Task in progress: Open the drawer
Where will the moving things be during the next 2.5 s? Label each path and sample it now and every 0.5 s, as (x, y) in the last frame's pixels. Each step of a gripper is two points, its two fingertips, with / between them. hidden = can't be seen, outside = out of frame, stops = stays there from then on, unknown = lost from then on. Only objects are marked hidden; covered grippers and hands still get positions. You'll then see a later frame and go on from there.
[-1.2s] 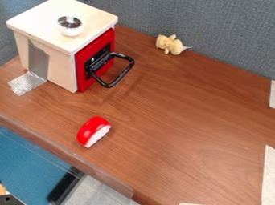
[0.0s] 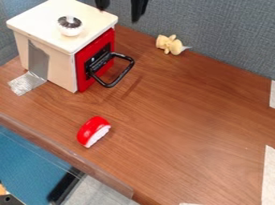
wooden drawer with red front: (77, 49) (77, 49) (77, 49) (84, 53) (95, 59) (103, 63)
black robot gripper: (102, 10)/(135, 22) (103, 38)/(131, 51) (104, 66)/(128, 80) (112, 83)/(132, 96) (127, 94)/(139, 103) (138, 102)/(145, 108)

